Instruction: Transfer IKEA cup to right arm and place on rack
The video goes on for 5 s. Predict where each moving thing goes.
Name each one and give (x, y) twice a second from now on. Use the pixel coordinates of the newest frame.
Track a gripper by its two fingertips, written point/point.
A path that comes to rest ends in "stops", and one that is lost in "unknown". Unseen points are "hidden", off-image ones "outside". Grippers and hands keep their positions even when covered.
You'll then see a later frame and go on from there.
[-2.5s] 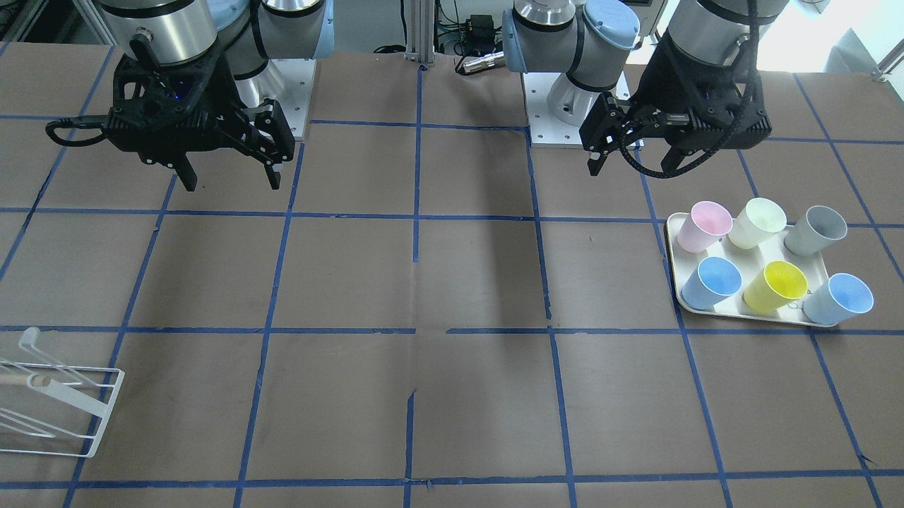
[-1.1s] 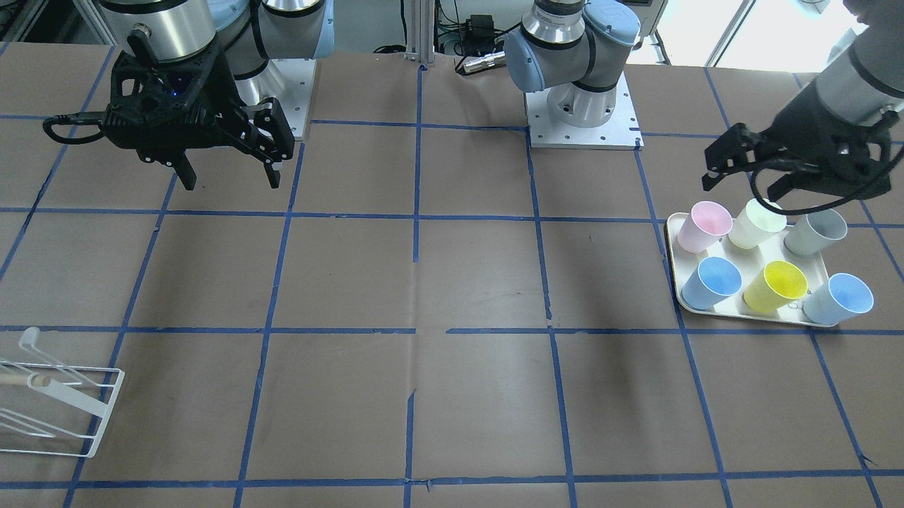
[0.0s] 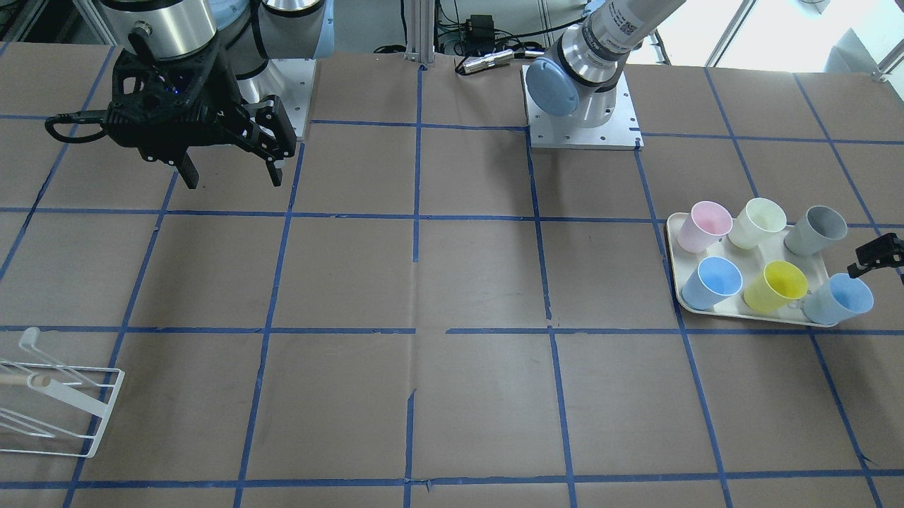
light blue cup: (839, 299) (839, 299) (839, 299) (839, 299) (838, 297) (837, 295) (835, 280) (834, 246) (832, 213) (710, 194) (575, 177)
robot's left gripper: (902, 279)/(853, 271) (902, 286)/(857, 280) (903, 296)/(859, 290) (893, 301)/(853, 294) (874, 301)/(856, 298) (861, 297)/(858, 296) (865, 291)/(864, 291) (903, 271)/(903, 271) (868, 222)/(867, 221) (737, 191)/(736, 191) (575, 184)/(575, 183)
robot's right gripper: (274, 182)/(199, 184) (274, 182)/(199, 184) (274, 181)/(199, 184) (275, 181)/(199, 184) (275, 182)/(199, 184) (275, 182)/(199, 184) (274, 182)/(199, 184) (274, 182)/(198, 185) (252, 181)/(181, 188) (215, 159)/(164, 171) (213, 125)/(190, 142)

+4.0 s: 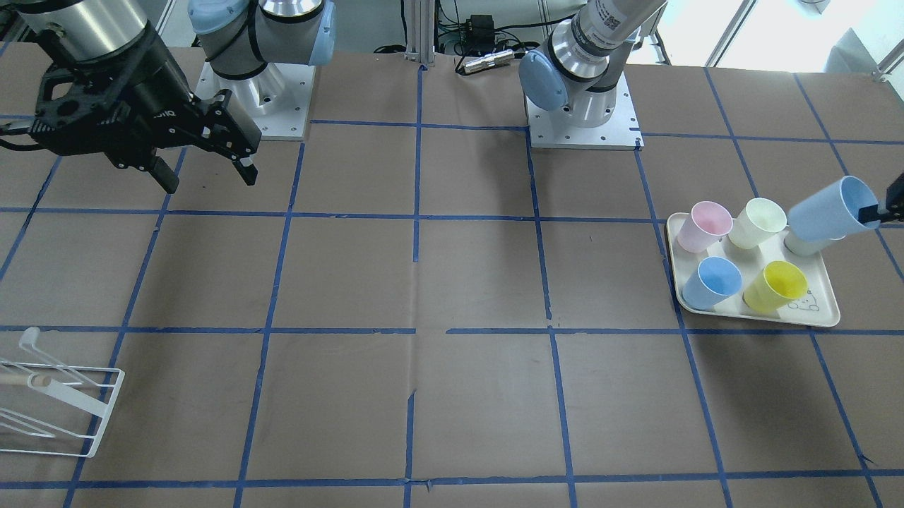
light blue cup: (832, 210) (697, 193) (562, 175) (428, 158) (390, 152) (360, 147) (329, 142) (322, 135) stops
robot's left gripper: (859, 217)/(858, 216) (720, 191)/(720, 190) (563, 183)/(563, 182) (446, 177)/(445, 175) (370, 176)/(370, 175) (345, 162)/(345, 161) (342, 164)/(342, 163) (340, 158)/(340, 156) stops
robot's right gripper: (249, 180)/(179, 188) (212, 156)/(164, 168) (214, 122)/(192, 140) (229, 112)/(223, 128) (246, 97)/(246, 96) (232, 143)/(239, 120) (228, 169)/(240, 139) (246, 167)/(254, 137) (281, 157)/(282, 129) (293, 151)/(291, 124) (299, 151)/(296, 128)

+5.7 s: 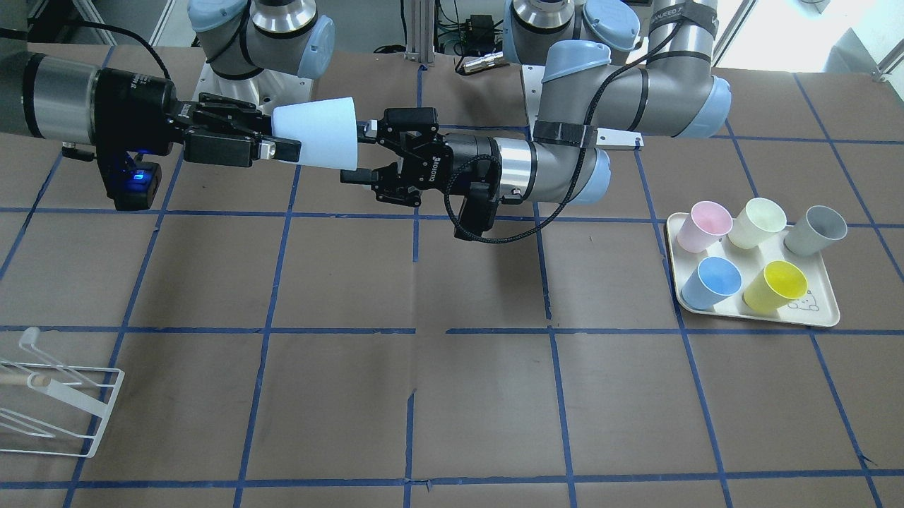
light blue cup: (315, 134) (284, 155) (250, 178) (151, 234) (69, 275) (26, 295) (24, 311) (21, 326) (32, 335) (43, 344) (48, 349)
robot's left gripper: (337, 168)/(339, 137) (380, 191)/(379, 145) (449, 219)/(430, 181) (547, 251)/(504, 224) (642, 241)/(582, 234) (655, 206)/(588, 209) (651, 195)/(582, 187) stops
robot's right gripper: (300, 150)/(297, 131) (275, 159)/(272, 142) (236, 187)/(223, 172) (151, 244)/(123, 230) (60, 283)/(13, 272) (16, 294)/outside (7, 314)/outside (14, 326)/outside (27, 338)/outside (34, 350)/outside (46, 333)/outside

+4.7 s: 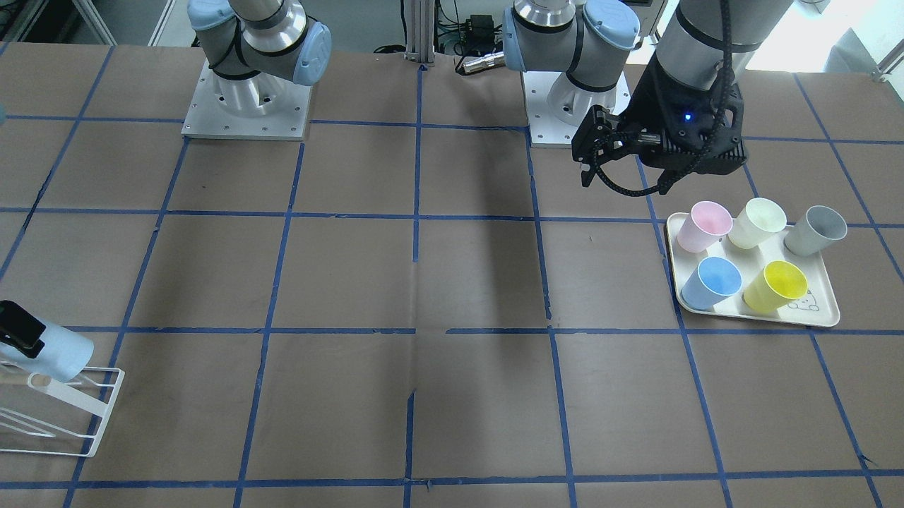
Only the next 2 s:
robot's right gripper: (37, 349)/outside (81, 297)/(7, 290) (211, 225)/(133, 229) (255, 177)/(180, 183) (260, 174)/(185, 180)

